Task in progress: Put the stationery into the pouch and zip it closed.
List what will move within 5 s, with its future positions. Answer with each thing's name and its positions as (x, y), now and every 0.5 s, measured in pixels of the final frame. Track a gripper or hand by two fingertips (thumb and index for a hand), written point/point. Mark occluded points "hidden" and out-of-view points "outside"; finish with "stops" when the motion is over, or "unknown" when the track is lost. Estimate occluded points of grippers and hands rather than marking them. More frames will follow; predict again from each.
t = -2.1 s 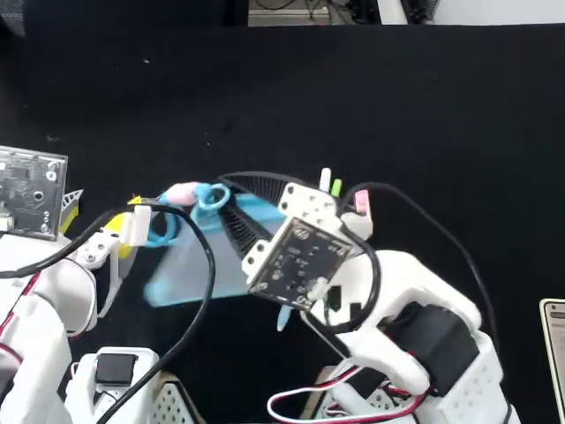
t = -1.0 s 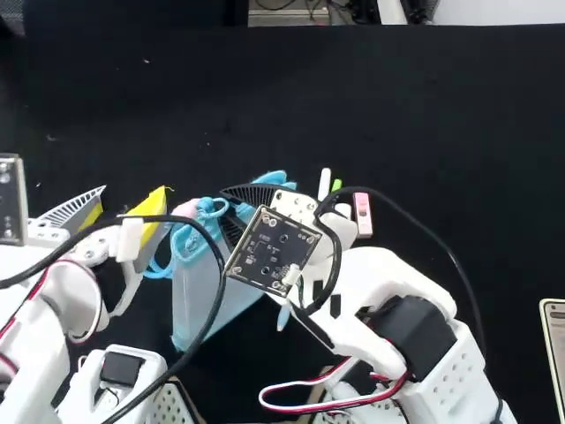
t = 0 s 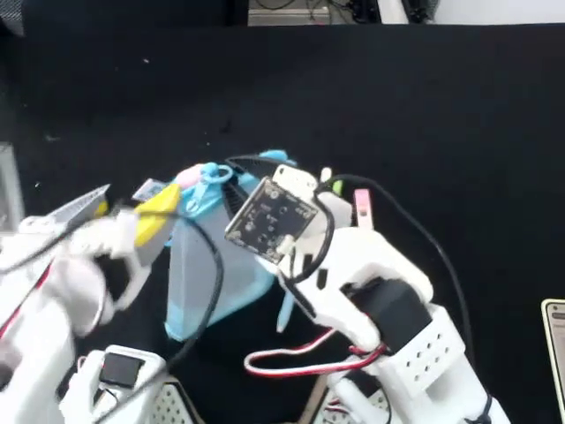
blue mesh zipper pouch: (225, 246) (224, 244) (222, 243) (210, 242) (209, 242) (209, 242) (211, 242) (218, 246) (231, 262) (223, 267) (195, 265)
left gripper: (110, 185)/(178, 182) (136, 184)/(185, 185) (161, 183)/(191, 188) (154, 188)/(161, 191) (154, 188)/(161, 191) (155, 188)/(162, 191) (158, 191)/(165, 193) (164, 204)/(171, 207) (174, 243)/(181, 248) (162, 251)/(168, 255) (108, 244)/(115, 246)
right gripper: (226, 159)/(222, 175) (228, 157)/(224, 172) (230, 155)/(226, 169) (231, 160)/(225, 168) (325, 106)/(286, 125) (322, 151)/(279, 173) (316, 158)/(272, 179) (319, 145)/(278, 161) (364, 154)/(326, 163) (369, 166)/(330, 178) (375, 157)/(326, 176)

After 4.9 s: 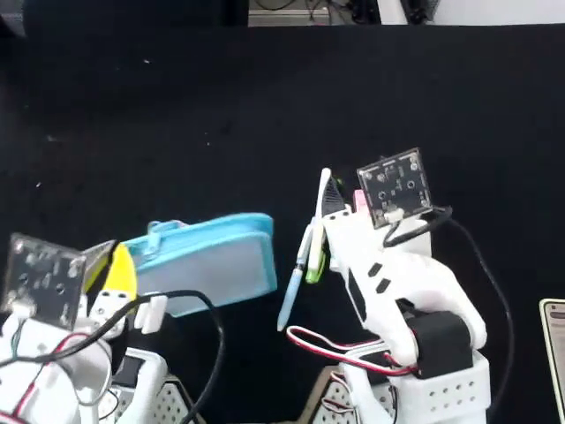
blue mesh zipper pouch: (200, 267) (186, 263) (204, 258) (215, 243) (217, 239) (205, 231) (194, 202) (194, 202) (200, 202) (208, 202) (216, 202)
left gripper: (116, 240)/(123, 243) (92, 254)/(100, 254) (118, 231)/(126, 234) (130, 207)/(148, 213) (132, 204)/(167, 214) (123, 196)/(165, 202) (117, 177)/(154, 182) (122, 191)/(148, 195) (127, 199)/(151, 200) (131, 204)/(156, 202) (134, 209)/(161, 204)
right gripper: (381, 156)/(332, 174) (357, 161)/(309, 184) (354, 164)/(307, 187) (348, 171)/(305, 192) (344, 175)/(304, 195) (344, 175)/(304, 195) (344, 175)/(304, 195) (324, 191)/(285, 210) (320, 195)/(281, 214) stops

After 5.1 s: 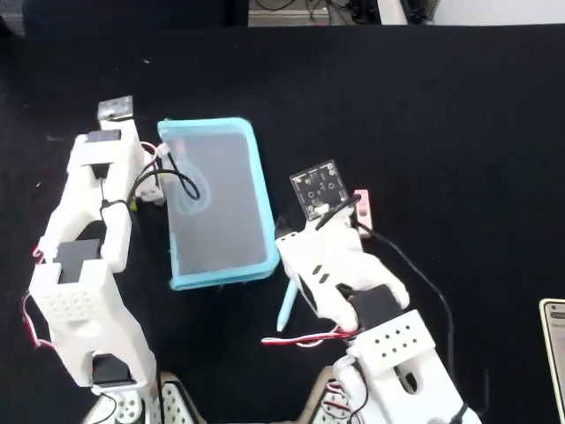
blue mesh zipper pouch: (217, 202) (221, 202) (225, 205) (228, 212) (231, 223) (233, 236) (235, 250) (236, 250) (244, 248) (253, 247) (250, 246)
light blue pen: (297, 274) (297, 274) (297, 274) (297, 274) (299, 278) (304, 286) (309, 293) (309, 293) (310, 295) stops
left gripper: (135, 210)/(162, 205) (136, 173)/(165, 172) (143, 151)/(171, 153) (158, 154)/(182, 155) (155, 157)/(177, 158) (141, 159)/(162, 160) (126, 162)/(147, 162) (137, 189)/(161, 190) (156, 205)/(178, 205) (178, 197)/(193, 197) (176, 189)/(189, 189)
right gripper: (319, 198)/(281, 216) (319, 198)/(281, 216) (319, 198)/(281, 216) (319, 198)/(281, 216) (319, 198)/(281, 216) (319, 198)/(281, 216) (319, 198)/(281, 216) (317, 198)/(278, 213) (310, 202)/(273, 215) (302, 203)/(268, 215) (306, 196)/(268, 205)

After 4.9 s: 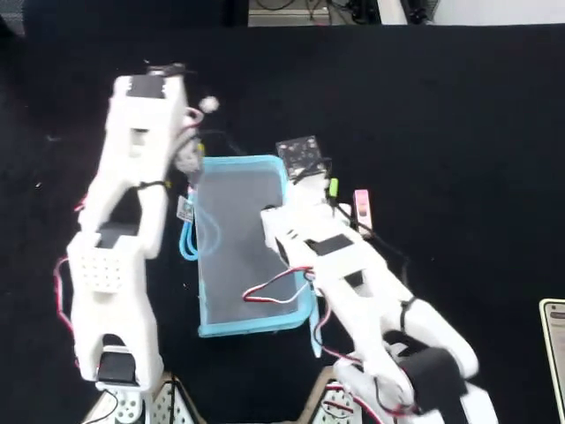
blue mesh zipper pouch: (251, 246) (250, 246) (250, 245) (250, 245) (250, 245) (250, 246) (250, 246) (251, 247) (248, 254) (249, 259) (249, 259)
left gripper: (184, 187)/(193, 187) (154, 194)/(176, 194) (155, 188)/(178, 188) (153, 154)/(178, 154) (178, 159)/(197, 158) (189, 156)/(198, 156) (180, 145)/(198, 144) (187, 163)/(204, 163) (184, 164)/(194, 164) (169, 157)/(183, 158) (162, 160)/(179, 161)
right gripper: (305, 198)/(267, 208) (314, 189)/(276, 195) (330, 184)/(293, 189) (331, 187)/(295, 193) (331, 187)/(295, 193) (331, 187)/(295, 193) (331, 187)/(295, 193) (331, 187)/(295, 193) (332, 183)/(296, 188) (337, 176)/(298, 180) (341, 174)/(300, 178)
hand on the left: outside outside outside (136, 416)/(102, 422) (169, 413)/(129, 422) outside outside outside outside outside outside

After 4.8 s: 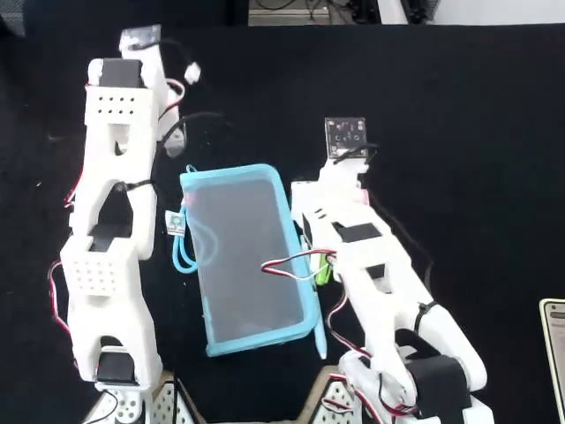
blue mesh zipper pouch: (249, 259) (249, 259) (249, 259) (251, 262) (252, 285) (252, 290) (252, 290) (252, 287) (251, 285) (247, 283) (243, 283)
white pen: (318, 220) (318, 220) (318, 220) (318, 220) (318, 220) (318, 220) (318, 220) (313, 221) (309, 223) stops
green pen: (328, 231) (328, 231) (328, 231) (328, 231) (328, 232) (328, 232) (328, 232) (324, 233) (321, 233) (318, 233) (315, 233)
left gripper: (157, 156)/(174, 157) (169, 166)/(186, 166) (181, 173)/(196, 173) (189, 176)/(197, 176) (180, 202)/(189, 201) (156, 184)/(175, 183) (147, 234)/(165, 234) (162, 239)/(174, 239) (171, 242)/(179, 242) (158, 233)/(166, 233) (142, 226)/(151, 226)
right gripper: (341, 174)/(300, 178) (341, 175)/(300, 178) (341, 175)/(300, 178) (341, 175)/(300, 178) (341, 175)/(300, 178) (341, 175)/(300, 178) (337, 182)/(298, 187) (323, 189)/(287, 197) (309, 196)/(275, 207) (293, 205)/(262, 218) (278, 213)/(248, 228)

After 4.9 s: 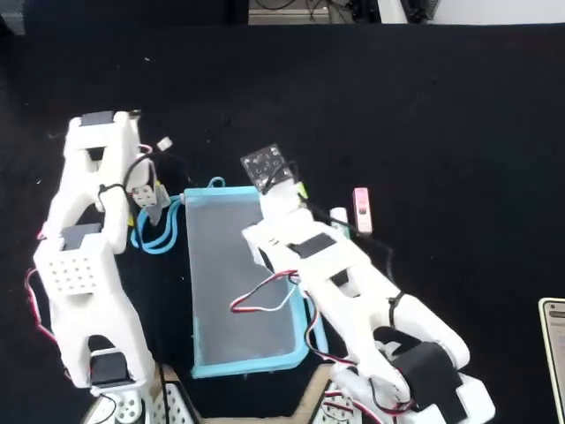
blue mesh zipper pouch: (244, 282) (240, 288) (236, 295) (236, 295) (236, 295) (236, 295) (249, 276) (268, 275) (282, 275) (279, 280) (276, 284)
left gripper: (147, 225)/(155, 225) (120, 231)/(135, 228) (94, 236)/(114, 231) (116, 237)/(124, 235) (112, 231)/(120, 229) (135, 163)/(144, 160) (189, 117)/(198, 115) (244, 112)/(253, 113) (288, 107)/(296, 112) (287, 102)/(295, 109) (286, 98)/(294, 105)
right gripper: (281, 212)/(251, 227) (266, 216)/(238, 234) (252, 220)/(225, 240) (277, 211)/(245, 226) (275, 210)/(244, 225) (278, 204)/(245, 219) (295, 186)/(252, 205) (331, 176)/(271, 194) (357, 166)/(283, 186) (343, 156)/(271, 194) (329, 147)/(258, 202)

